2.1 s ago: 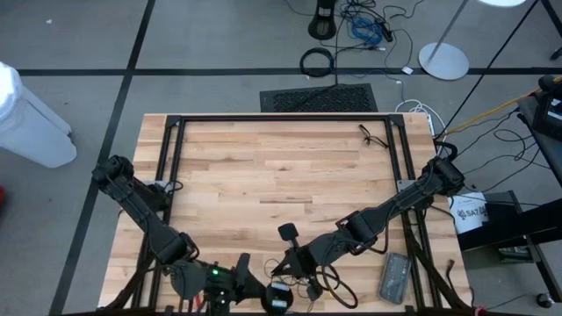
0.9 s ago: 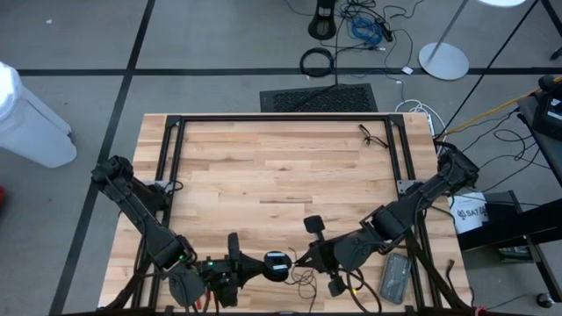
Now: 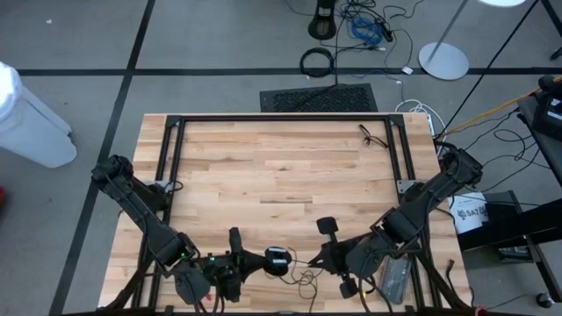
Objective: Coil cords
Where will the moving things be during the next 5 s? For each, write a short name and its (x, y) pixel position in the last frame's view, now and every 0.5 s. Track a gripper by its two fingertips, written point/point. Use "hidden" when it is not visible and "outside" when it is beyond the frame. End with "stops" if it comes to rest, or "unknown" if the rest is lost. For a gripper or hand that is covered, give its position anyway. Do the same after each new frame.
black wire spool: (277, 261) (271, 254) (266, 246) (267, 243) (269, 243) (270, 244) (270, 245) (271, 245) (274, 242) (285, 230) (299, 223)
robot's left gripper: (268, 262)/(268, 263) (264, 250)/(264, 251) (260, 248)/(260, 248) (259, 245)/(259, 245) (262, 245)/(262, 245) (262, 245)/(262, 245) (263, 247)/(263, 248) (264, 249)/(264, 249) (265, 243)/(264, 252) (257, 241)/(258, 251) (259, 236)/(261, 246)
robot's right gripper: (312, 268)/(312, 268) (316, 263)/(314, 258) (315, 254)/(315, 246) (303, 243)/(304, 236) (287, 244)/(288, 232) (281, 244)/(282, 232) (277, 242)/(278, 235) (278, 243)/(278, 243) (282, 237)/(282, 237) (294, 226)/(294, 226) (308, 214)/(308, 214)

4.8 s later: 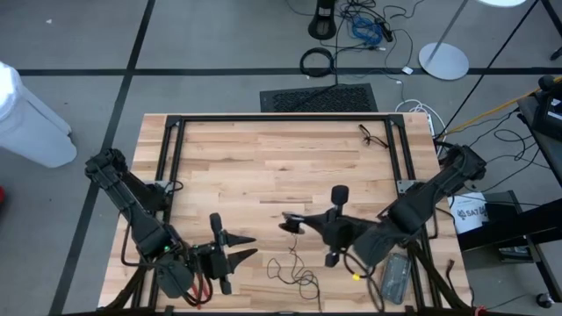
black wire spool: (292, 223) (311, 222) (321, 233) (322, 232) (326, 229) (324, 226) (321, 226) stops
robot's left gripper: (256, 240)/(257, 250) (264, 232)/(266, 242) (274, 238)/(276, 248) (298, 241)/(299, 250) (303, 237)/(305, 254) (300, 247)/(301, 265) (300, 245)/(301, 263) (304, 239)/(305, 256) (307, 241)/(308, 256) (307, 244)/(307, 254) (306, 246)/(306, 249)
robot's right gripper: (302, 218)/(302, 218) (321, 218)/(321, 218) (331, 228)/(331, 228) (332, 226)/(332, 226) (335, 223)/(335, 223) stops

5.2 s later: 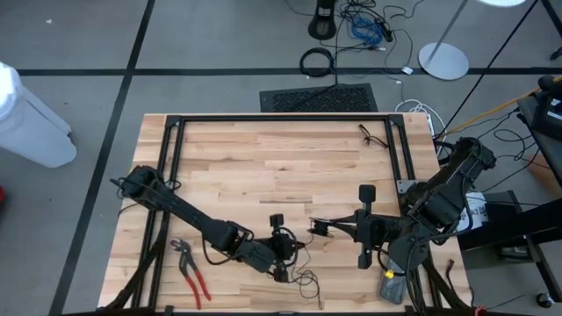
black wire spool: (320, 227) (320, 231) (322, 231) (323, 234) (323, 237) (315, 232) (306, 224) (307, 228) (311, 239) (315, 249) (320, 271)
thin black cord: (299, 272) (296, 267) (291, 263) (287, 260) (287, 259) (287, 260) (286, 259) (283, 260) (278, 260) stops
robot's left gripper: (304, 245)/(305, 246) (287, 237)/(287, 238) (274, 239)/(274, 240) (265, 235)/(265, 236) (264, 233)/(264, 234) (259, 244)/(260, 245) (260, 245)/(260, 246) (257, 248)/(257, 249) (242, 244)/(242, 245) (240, 244)/(240, 244) (244, 237)/(244, 237)
robot's right gripper: (330, 222)/(330, 222) (331, 223)/(331, 223) (332, 226)/(332, 226) (333, 230)/(333, 230) (333, 234)/(333, 234) (325, 226)/(325, 226) (312, 221)/(312, 221) (314, 222)/(314, 222) (321, 235)/(321, 235) (324, 244)/(324, 244) (329, 262)/(329, 262)

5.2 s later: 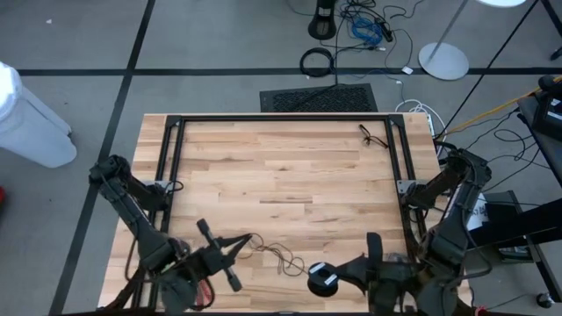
black wire spool: (322, 279) (321, 280) (320, 257) (314, 234) (303, 231) (294, 241) (292, 243) (291, 244) (289, 242) (283, 237) (279, 235)
thin black cord: (276, 256) (285, 259) (289, 260) (284, 258) stops
robot's left gripper: (251, 234)/(251, 235) (274, 232)/(275, 233) (287, 239)/(288, 242) (276, 240)/(280, 256) (273, 228)/(279, 243) (280, 240)/(283, 256) (284, 245)/(286, 260) (287, 242)/(288, 255) (286, 244)/(286, 245) (282, 244)/(282, 244) (272, 241)/(272, 241)
robot's right gripper: (332, 271)/(332, 271) (332, 273)/(332, 273) (331, 251)/(331, 251) (326, 229)/(326, 229) (314, 226)/(314, 226) (301, 239)/(301, 239) (300, 238)/(300, 238) (298, 237)/(298, 237) (296, 235)/(296, 235) (318, 232)/(318, 226) (296, 246)/(296, 239)

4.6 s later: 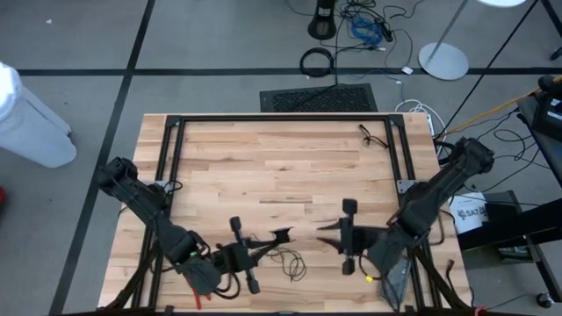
black wire spool: (281, 236) (278, 235) (276, 233) (276, 233) (276, 233) (272, 238) (269, 242) (267, 245) (270, 243) (273, 244) (275, 257)
thin black cord: (284, 260) (283, 259) (282, 258) (282, 258) (282, 258) (290, 258) (298, 258) (304, 259) (308, 264) (308, 267) (296, 262)
robot's left gripper: (279, 242)/(279, 242) (272, 240)/(272, 240) (272, 240)/(272, 241) (272, 241)/(272, 241) (272, 241)/(272, 241) (266, 253)/(266, 253) (262, 252)/(262, 252) (261, 250)/(261, 250) (261, 248)/(261, 248) (269, 249)/(269, 249) (270, 260)/(270, 260)
robot's right gripper: (317, 236)/(317, 229) (292, 250)/(292, 241) (270, 254)/(271, 241) (269, 250)/(269, 242) (268, 244)/(268, 244) (293, 249)/(293, 249) (316, 256)/(316, 256) (327, 262)/(327, 262) (329, 267)/(329, 267) (313, 261)/(313, 261) (311, 249)/(311, 249)

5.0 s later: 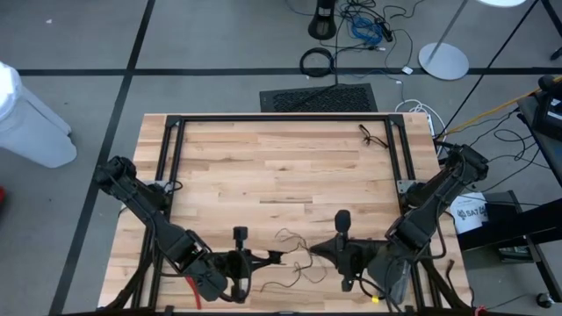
black wire spool: (275, 257) (276, 259) (276, 258) (277, 253) (279, 247) (280, 244) (279, 239) (278, 233) (276, 226) (279, 233) (285, 249)
thin black cord: (296, 262) (301, 264) (302, 265) (303, 264) (301, 262) (301, 264) (302, 265) (304, 267) (306, 268) (306, 271) (305, 275)
robot's left gripper: (270, 260)/(270, 260) (270, 263)/(270, 263) (269, 265)/(269, 265) (272, 255)/(272, 256) (273, 253)/(273, 253) (273, 252)/(273, 253) (274, 240)/(274, 241) (276, 234)/(276, 234) (272, 229)/(272, 229) (270, 233)/(270, 234) (279, 251)/(279, 251)
robot's right gripper: (311, 249)/(311, 249) (313, 242)/(313, 242) (314, 244)/(314, 244) (314, 241)/(314, 241) (314, 245)/(314, 245) (311, 251)/(311, 251) (310, 258)/(310, 258) (316, 253)/(316, 253) (323, 260)/(323, 260) (320, 264)/(320, 264) (305, 257)/(305, 257)

